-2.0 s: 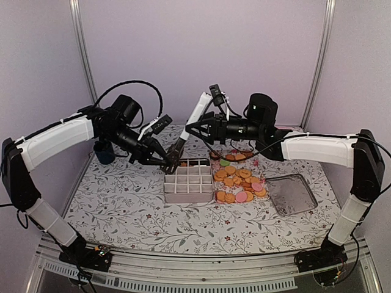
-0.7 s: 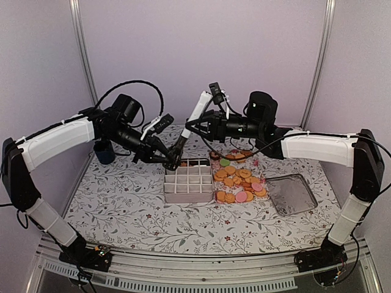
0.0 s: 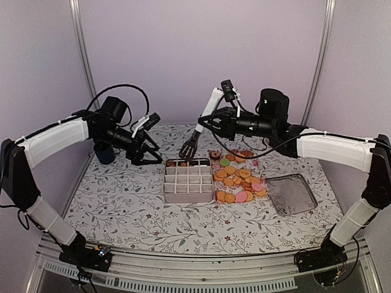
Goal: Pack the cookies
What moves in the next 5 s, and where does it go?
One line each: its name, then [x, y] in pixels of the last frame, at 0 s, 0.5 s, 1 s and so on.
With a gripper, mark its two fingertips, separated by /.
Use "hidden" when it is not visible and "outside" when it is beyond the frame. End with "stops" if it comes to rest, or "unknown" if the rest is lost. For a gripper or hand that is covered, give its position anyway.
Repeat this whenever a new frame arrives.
white-handled metal tongs: [200, 126] [218, 135] [225, 140] [225, 142] [224, 144] [227, 146] [229, 146] [228, 145] [225, 141] [221, 137] [224, 140]
robot's left gripper: [158, 149]/[162, 161] [127, 136]/[137, 145] [125, 138]/[136, 146] [126, 140]/[137, 148] [126, 139]/[137, 146] [126, 138]/[136, 146] [126, 138]/[137, 146] [127, 141]/[137, 149] [146, 161]/[155, 167] [165, 174]/[171, 178] [165, 175]/[170, 180]
robot's right gripper: [200, 121]/[202, 117] [217, 130]/[222, 126] [221, 135]/[227, 131] [220, 136]/[228, 133] [221, 140]/[230, 136] [223, 142]/[231, 138] [225, 143]/[234, 140] [224, 143]/[232, 140] [220, 134]/[227, 131] [219, 129]/[226, 125] [222, 132]/[228, 129]

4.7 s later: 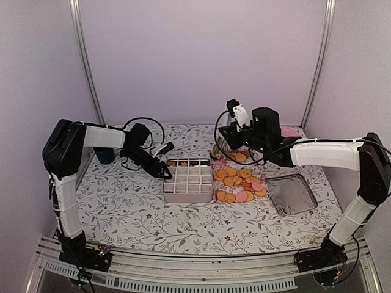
white-handled metal tongs: [222, 136] [225, 142] [226, 145] [224, 146] [223, 148] [221, 148] [208, 145] [208, 147] [211, 138] [225, 137] [225, 151]
green round cookie: hidden hidden [222, 167] [222, 167] [223, 167] [222, 167] [208, 166] [206, 169] stops
robot's left gripper: [165, 174]/[171, 178] [165, 177]/[169, 182] [156, 163]/[165, 171] [146, 154]/[156, 161] [143, 150]/[153, 156] [142, 152]/[151, 158] [143, 161]/[151, 167] [143, 162]/[152, 168] [143, 162]/[152, 168] [144, 162]/[152, 168] [156, 175]/[163, 182]
robot's right gripper: [221, 129]/[228, 125] [222, 136]/[228, 133] [224, 141]/[231, 138] [220, 137]/[229, 134] [219, 143]/[229, 139] [220, 142]/[227, 138] [205, 138]/[212, 134] [202, 139]/[210, 134] [202, 140]/[211, 134] [222, 133]/[231, 129] [221, 144]/[229, 140]

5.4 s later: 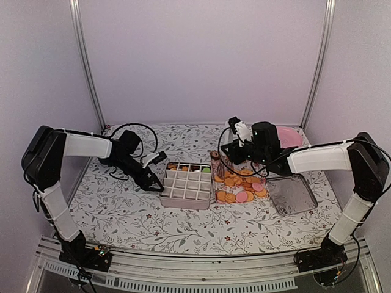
white-handled metal tongs: [225, 154] [225, 154] [224, 139] [182, 134] [175, 139] [171, 145] [168, 151] [181, 145] [195, 138] [212, 134] [236, 142]
orange cookie: [225, 174] [225, 174] [224, 163] [183, 158] [177, 163] [175, 169] [172, 175] [172, 176] stops
robot's left gripper: [157, 182]/[163, 190] [161, 185]/[165, 193] [162, 187]/[163, 193] [140, 170]/[144, 173] [137, 166]/[142, 170] stops
robot's right gripper: [222, 147]/[231, 143] [223, 147]/[230, 143] [222, 134]/[229, 131] [178, 127]/[185, 122] [166, 147]/[172, 142] [164, 149]/[171, 143] [164, 150]/[171, 143] [163, 149]/[170, 143] [166, 146]/[173, 139] [215, 130]/[223, 126] [232, 138]/[241, 134]

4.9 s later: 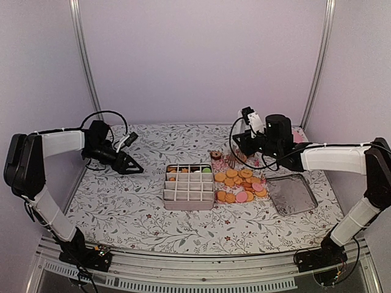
white-handled metal tongs: [236, 141] [234, 145] [233, 147] [232, 142] [232, 137] [229, 145] [227, 156] [228, 161] [227, 162] [227, 158] [229, 159]
robot's left gripper: [137, 166]/[143, 171] [137, 166]/[143, 171] [137, 166]/[143, 171] [137, 165]/[143, 170] [137, 164]/[143, 170] [136, 164]/[142, 169] [135, 162]/[141, 168] [128, 156]/[137, 163] [122, 151]/[133, 159] stops
robot's right gripper: [233, 137]/[242, 133] [229, 142]/[237, 138] [228, 143]/[236, 140] [229, 138]/[235, 136] [230, 132]/[234, 130] [221, 141]/[226, 138] [223, 152]/[230, 148] [223, 156]/[232, 151] [222, 157]/[232, 151] [223, 150]/[232, 144] [224, 155]/[231, 151]

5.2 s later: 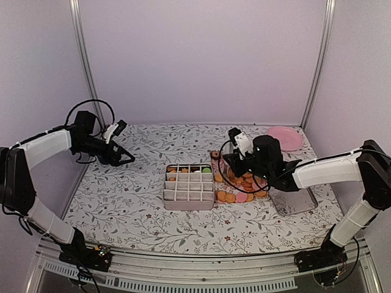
white-handled metal tongs: [231, 161] [232, 157] [233, 150] [230, 142] [198, 136] [186, 144] [186, 144] [187, 145] [192, 142] [195, 141] [186, 147]
orange cookie: [231, 180] [231, 177] [231, 172] [225, 167] [191, 164] [182, 178] stops
robot's left gripper: [124, 152]/[134, 159] [125, 152]/[134, 159] [125, 152]/[134, 159] [127, 154]/[135, 160] [127, 157]/[135, 164] [127, 160]/[134, 168] stops
robot's right gripper: [224, 156]/[231, 153] [226, 153]/[231, 150] [232, 149]/[237, 147] [233, 138]/[237, 137] [196, 122]/[200, 120] [183, 140]/[187, 138] [183, 139]/[187, 138] [183, 142]/[188, 139] [207, 132]/[213, 129] [190, 137]/[194, 135] [184, 144]/[187, 142]

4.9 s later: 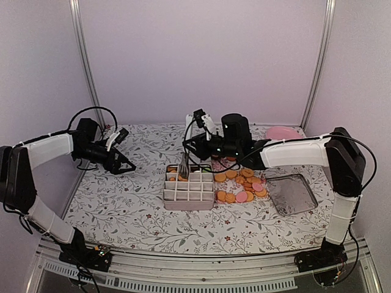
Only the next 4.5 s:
white-handled metal tongs: [186, 147] [187, 148] [206, 145] [233, 147] [250, 153] [255, 162] [240, 153] [239, 156] stops
pink round cookie: [257, 187] [257, 187] [257, 187] [257, 187] [257, 187] [258, 187] [261, 191] stops
robot's right gripper: [184, 143]/[187, 141] [184, 145]/[188, 144] [222, 130]/[227, 128] [238, 146]/[245, 144] [250, 145]/[259, 142] [253, 153]/[264, 149] [258, 156]/[265, 154] [241, 139]/[246, 138] [237, 155]/[241, 154] [237, 154]/[242, 153]

